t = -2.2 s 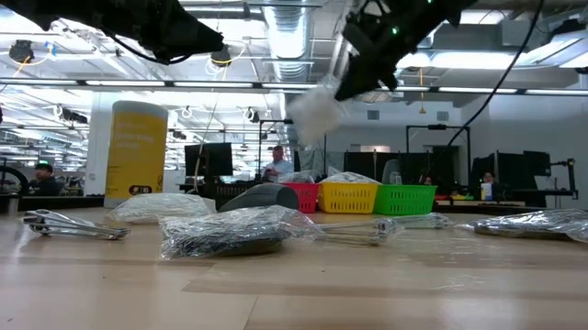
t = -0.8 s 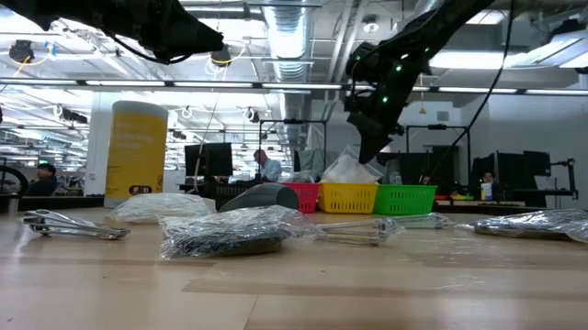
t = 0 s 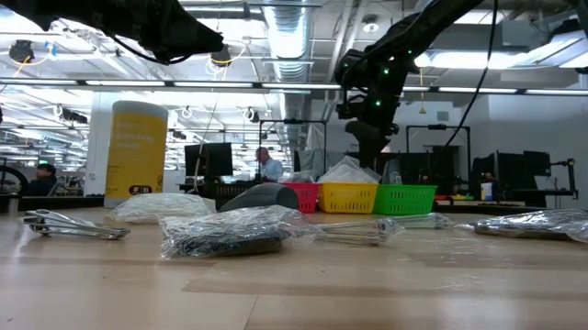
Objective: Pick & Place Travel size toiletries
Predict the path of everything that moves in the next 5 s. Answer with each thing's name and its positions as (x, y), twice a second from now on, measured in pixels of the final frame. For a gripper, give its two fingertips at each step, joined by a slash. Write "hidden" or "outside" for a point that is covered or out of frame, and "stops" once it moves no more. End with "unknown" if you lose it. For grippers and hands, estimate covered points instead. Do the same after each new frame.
gray travel bottle: (260, 202) (260, 202) (260, 202) (260, 202) (260, 202) (260, 202) (258, 202) (254, 202) (251, 202) (248, 202) (243, 202)
robot's right gripper: (362, 167)/(364, 166) (351, 149)/(359, 147) (331, 136)/(338, 138) (304, 112)/(310, 121) (293, 120)/(305, 136) (274, 172)/(289, 181) (262, 196)/(281, 204) (259, 196)/(277, 204) (268, 200)/(285, 204) (262, 200)/(279, 204) (264, 200)/(280, 203)

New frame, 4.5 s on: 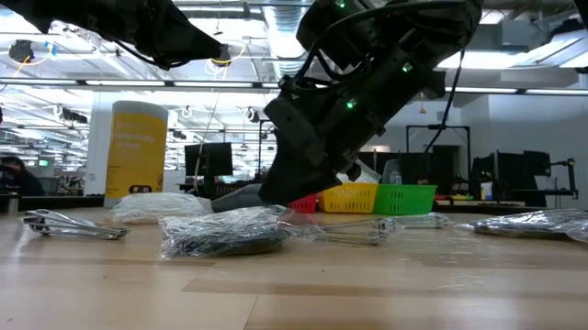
gray travel bottle: (248, 202) (243, 202) (237, 202) (234, 202) (234, 202) (234, 202) (234, 202) (236, 201) (235, 195) (234, 188) (234, 186)
bag of white floss picks: (160, 208) (160, 208) (160, 208) (160, 208) (160, 208) (160, 208) (157, 207) (155, 207) (152, 208) (147, 208) (145, 208)
robot's left gripper: (221, 54)/(221, 49) (221, 54)/(221, 49) (221, 54)/(221, 49) (227, 92)/(226, 90) (231, 148)/(225, 150) (237, 173)/(230, 177) (231, 206)/(223, 211) (233, 218)/(226, 222) (232, 218)/(225, 221) (235, 204)/(225, 206) (236, 202)/(226, 204)
robot's right gripper: (262, 200)/(279, 204) (264, 200)/(280, 203) (277, 206)/(280, 206) (269, 208)/(280, 209) (266, 208)/(285, 210) (264, 206)/(283, 209) (264, 206)/(283, 208) (264, 206)/(283, 208) (265, 207)/(284, 209) (270, 210)/(287, 211) (239, 174)/(256, 179)

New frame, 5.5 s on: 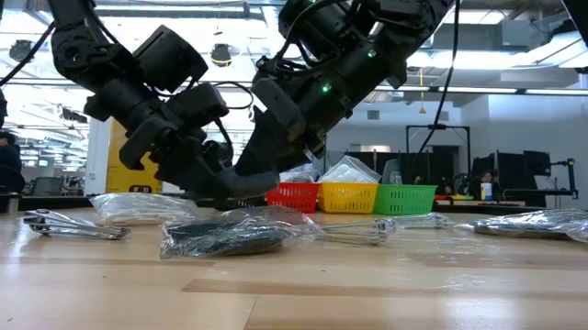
gray travel bottle: (235, 184) (243, 178) (252, 172) (259, 176) (296, 165) (348, 143) (383, 148) (410, 153) (408, 159) (406, 164) (405, 180)
robot's left gripper: (239, 198)/(229, 200) (252, 184)/(242, 185) (252, 184)/(243, 185) (252, 186)/(242, 188) (237, 157)/(229, 156) (216, 155)/(208, 152) (217, 153)/(210, 150) stops
robot's right gripper: (238, 173)/(254, 178) (239, 174)/(255, 179) (244, 179)/(257, 182) (247, 182)/(259, 185) (288, 169)/(298, 169) (359, 141)/(369, 139) (397, 151)/(407, 146) (408, 159)/(418, 154) (408, 170)/(419, 165) (402, 169)/(415, 165) (395, 168)/(410, 164)

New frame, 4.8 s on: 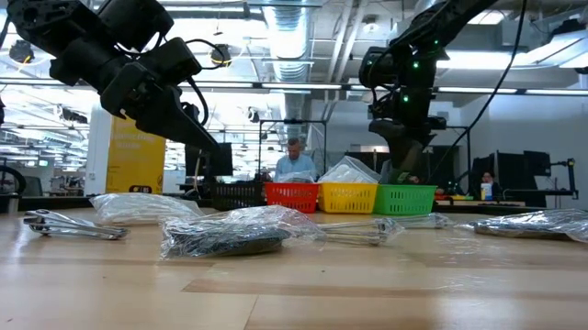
gray travel bottle: (405, 168) (404, 193) stops
plastic-wrapped nail clipper: (413, 221) (413, 221) (413, 221) (413, 221) (413, 221) (402, 220) (390, 219) (388, 218) (377, 216) (326, 171) (285, 113)
robot's left gripper: (219, 151)/(212, 148) (219, 151)/(212, 148) (219, 151)/(211, 148) (219, 151)/(211, 148) (219, 151)/(211, 148) (219, 151)/(212, 148) (219, 151)/(212, 148) (219, 151)/(212, 148) (221, 148)/(214, 145) (231, 133)/(225, 129) (246, 101)/(243, 93)
robot's right gripper: (396, 168)/(409, 164) (393, 167)/(408, 164) (387, 166)/(396, 165) (390, 159)/(393, 159) (409, 192)/(408, 191) (418, 214)/(416, 212) (425, 242)/(423, 238) (417, 242)/(416, 241) (394, 230)/(395, 229) (338, 184)/(339, 183) (282, 109)/(284, 110)

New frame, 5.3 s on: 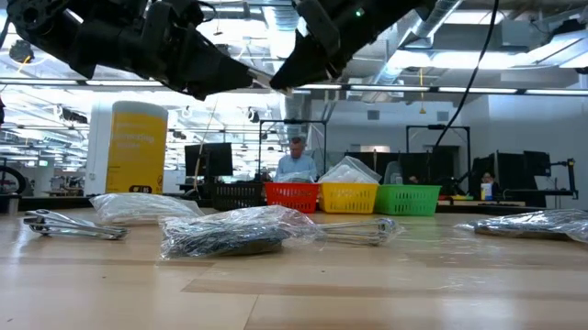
plastic-wrapped nail clipper: (264, 79) (260, 69) (257, 60) (258, 50) (259, 46) (259, 56) (255, 78) (247, 103) (241, 123) (244, 149) (245, 164)
robot's left gripper: (252, 82)/(249, 73) (257, 63)/(255, 54) (257, 51)/(256, 46) (257, 46)/(256, 43) (257, 42)/(256, 40) (255, 56)/(254, 55) (257, 61)/(257, 60) (249, 108)/(250, 108) (236, 109)/(238, 109) (250, 148)/(252, 149) (246, 160)/(248, 161)
robot's right gripper: (272, 88)/(274, 90) (262, 67)/(264, 69) (262, 67)/(264, 69) (262, 57)/(263, 58) (262, 52)/(265, 55) (272, 65)/(276, 68) (297, 101)/(304, 105) stops

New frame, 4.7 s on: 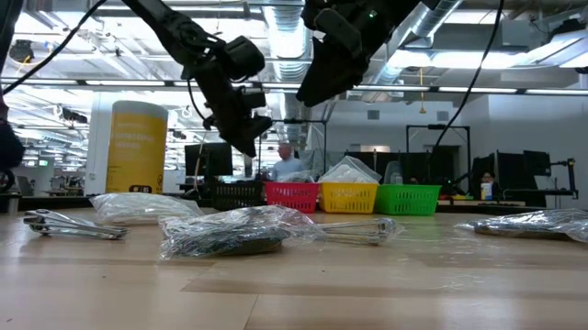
plastic-wrapped nail clipper: (247, 161) (244, 166) (244, 166) (241, 172) (234, 193) (232, 198) stops
bag of white floss picks: (145, 208) (145, 208) (145, 208) (145, 208) (145, 208) (145, 208) (145, 208) (145, 208) (145, 208) (150, 208) (160, 202)
robot's left gripper: (249, 156)/(251, 157) (247, 160)/(249, 161) (245, 160)/(250, 161) (241, 162)/(246, 163) (237, 159)/(245, 163) (223, 146)/(226, 144) (183, 170)/(183, 164) (164, 193)/(166, 187) (163, 201)/(165, 194) (170, 221)/(171, 213) (176, 200)/(176, 200)

